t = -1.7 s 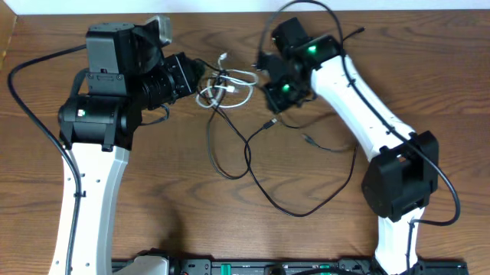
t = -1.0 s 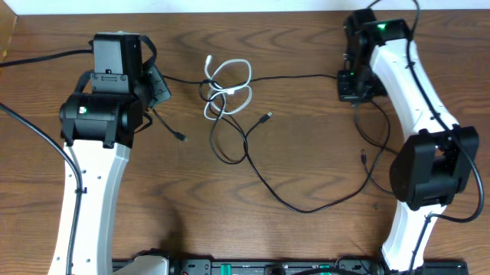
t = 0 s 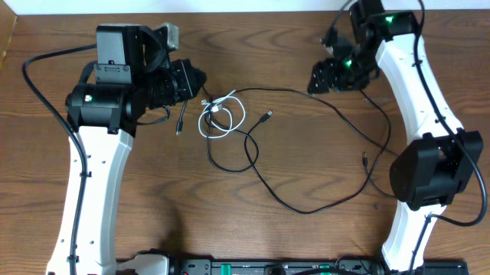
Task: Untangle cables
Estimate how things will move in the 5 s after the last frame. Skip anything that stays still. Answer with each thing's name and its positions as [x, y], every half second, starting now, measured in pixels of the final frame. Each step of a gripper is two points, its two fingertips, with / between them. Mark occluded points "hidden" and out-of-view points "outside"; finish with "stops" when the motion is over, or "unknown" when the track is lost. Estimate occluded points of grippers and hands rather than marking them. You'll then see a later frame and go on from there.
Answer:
white cable: [221, 115] [224, 114] [226, 113] [225, 112] [219, 111] [234, 117] [256, 124] [260, 123] [260, 101] stops
long black cable: [297, 154] [298, 154] [298, 154] [299, 154] [299, 154] [305, 155] [313, 156] [316, 154] [321, 145] stops
second black cable: [306, 122] [307, 121] [307, 120] [307, 119] [306, 118] [322, 125] [337, 133] [336, 143] [337, 127] stops
robot's left gripper: [204, 77]/[205, 76] [214, 65]/[216, 65] [215, 65]/[217, 64] [215, 65]/[217, 64] [215, 67]/[217, 66] [214, 73]/[215, 72] [193, 94]/[213, 86] [236, 101]/[254, 101] [248, 109]/[266, 107] [256, 107]/[273, 100] [262, 107]/[278, 99]
robot's right gripper: [307, 88]/[328, 87] [274, 78]/[290, 77] [243, 87]/[260, 88] [228, 91]/[243, 94] [219, 91]/[233, 95] [231, 104]/[231, 104] [270, 113]/[270, 113] [278, 118]/[278, 118] [276, 87]/[276, 87] [273, 84]/[273, 84] [273, 84]/[273, 84]

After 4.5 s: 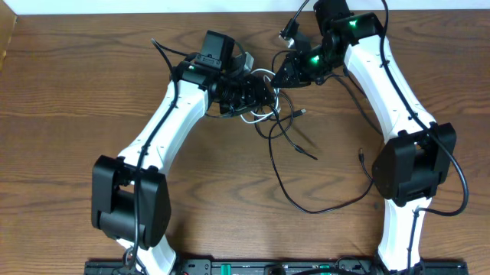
white cable: [260, 97] [263, 98] [269, 102] [275, 91] [284, 100] [298, 101] [294, 104] stops
second black cable: [337, 124] [334, 125] [329, 128] [324, 128] [321, 133] stops
robot's left gripper: [256, 107]/[273, 100] [262, 107]/[278, 99] [278, 107]/[279, 106] [271, 102]/[272, 102] [215, 74]/[216, 73] [210, 79]/[211, 78] [267, 96]/[284, 94] [286, 114]/[302, 114] [287, 116]/[297, 115] [286, 119]/[296, 119] [291, 121]/[292, 121]
robot's right gripper: [273, 84]/[273, 84] [273, 84]/[273, 84] [275, 85]/[275, 85] [291, 89]/[291, 89] [318, 88]/[318, 88] [323, 88]/[323, 88] [315, 90]/[315, 90] stops

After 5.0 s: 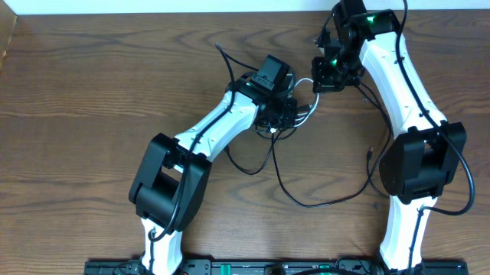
white cable: [296, 107] [272, 89] [253, 76] [253, 81] [249, 85] [241, 81] [247, 84] [289, 84] [299, 85] stops
long black cable: [323, 138] [315, 134] [309, 132] [309, 133] [308, 135] [306, 129] [309, 126] [326, 128] [330, 128] stops
second black cable: [323, 135] [315, 130] [308, 127] [312, 131] [313, 131] [315, 126] [317, 124] [333, 124] [337, 124] stops
robot's left gripper: [291, 121]/[292, 121] [256, 84]/[257, 84] [223, 68]/[224, 67] [229, 73]/[230, 73] [230, 76]/[231, 75] [230, 74]/[231, 73] [232, 72]/[233, 71] [231, 63]/[232, 62] [241, 78]/[253, 69] [258, 80]/[270, 72] [261, 72]/[271, 65]
robot's right gripper: [316, 91]/[316, 91] [319, 89]/[319, 89] [320, 95]/[320, 95] [290, 63]/[309, 56] [250, 79]/[263, 64] [228, 73]/[240, 64] [226, 71]/[227, 71] [272, 73]/[272, 73] [280, 73]/[280, 73] stops

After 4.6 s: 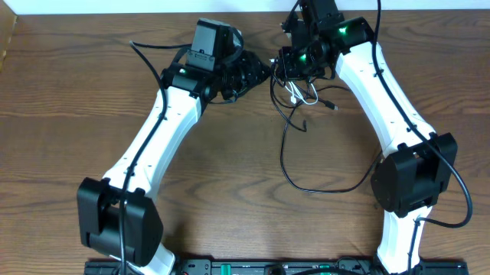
white cable: [299, 86] [299, 87] [299, 87] [299, 88] [300, 88] [297, 87] [289, 82] [288, 75] [277, 82] [276, 87] [275, 92]
second black cable: [337, 124] [337, 124] [337, 124] [337, 125] [336, 125] [333, 125] [331, 125] [326, 130] stops
robot's left gripper: [259, 78]/[271, 70] [261, 72]/[271, 66] [256, 70]/[267, 64] [260, 67]/[273, 60] [271, 73]/[279, 70] [267, 81]/[270, 79] [255, 91]/[258, 90] [253, 91]/[255, 90] [254, 91]/[255, 90] [263, 84]/[264, 83] [264, 76]/[265, 76]
robot's right gripper: [279, 74]/[279, 74] [280, 75]/[280, 75] [280, 76]/[280, 76] [280, 76]/[280, 76] [281, 76]/[281, 76] [281, 77]/[281, 77] [270, 71]/[270, 71] [276, 60]/[276, 60] [285, 60]/[285, 61] [269, 74]/[278, 73] [266, 77]/[275, 76]

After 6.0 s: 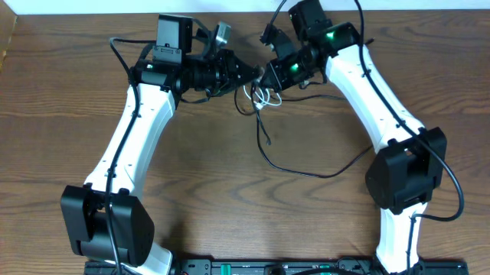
white cable: [263, 92] [261, 91] [259, 91] [258, 89] [259, 88] [260, 86] [263, 83] [259, 83] [255, 83] [251, 85] [261, 88]
robot's left gripper: [255, 76]/[256, 75] [229, 90]/[231, 89] [238, 84]/[239, 84] [257, 76]/[257, 75] [258, 67]/[258, 66] stops
robot's right gripper: [263, 83]/[263, 83] [295, 55]/[295, 55] [285, 74]/[294, 71] [264, 75]/[276, 72] [266, 69]/[284, 67] [257, 67]/[271, 69] [263, 61]/[275, 65] [262, 55]/[272, 60] [249, 60]/[259, 65] [246, 61]/[255, 64] [252, 71]/[252, 71]

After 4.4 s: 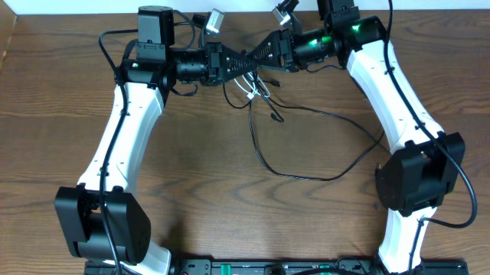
white cable: [252, 82] [255, 91] [284, 75] [296, 74] [286, 85] [280, 90] [280, 90] [281, 90] [283, 89] [288, 92] [269, 104]
long black cable: [312, 122] [318, 123] [330, 120] [335, 120] [331, 123] [328, 125] [328, 125] [328, 125] [328, 125] [329, 125] [325, 128]
second black cable: [327, 128] [327, 129] [341, 124] [347, 124] [344, 128] [342, 130] [342, 130] [340, 129] [337, 128] [337, 127] [329, 131]
robot's left gripper: [256, 65]/[256, 64] [256, 65]/[256, 64] [230, 90]/[231, 89] [210, 98]/[212, 98] [244, 95]/[254, 94] [270, 89]/[280, 92] [281, 91]/[294, 94] [285, 88]/[290, 89] [283, 84]/[284, 84] [277, 83]/[279, 83] [247, 103]/[249, 102]
robot's right gripper: [247, 59]/[257, 63] [248, 72]/[248, 72] [290, 64]/[290, 64] [326, 58]/[326, 58] [285, 78]/[285, 78] [287, 76]/[287, 76] [287, 76]/[287, 76] [287, 76]/[287, 76] [291, 79]/[291, 79] [311, 85]/[311, 85] [345, 114]/[345, 114]

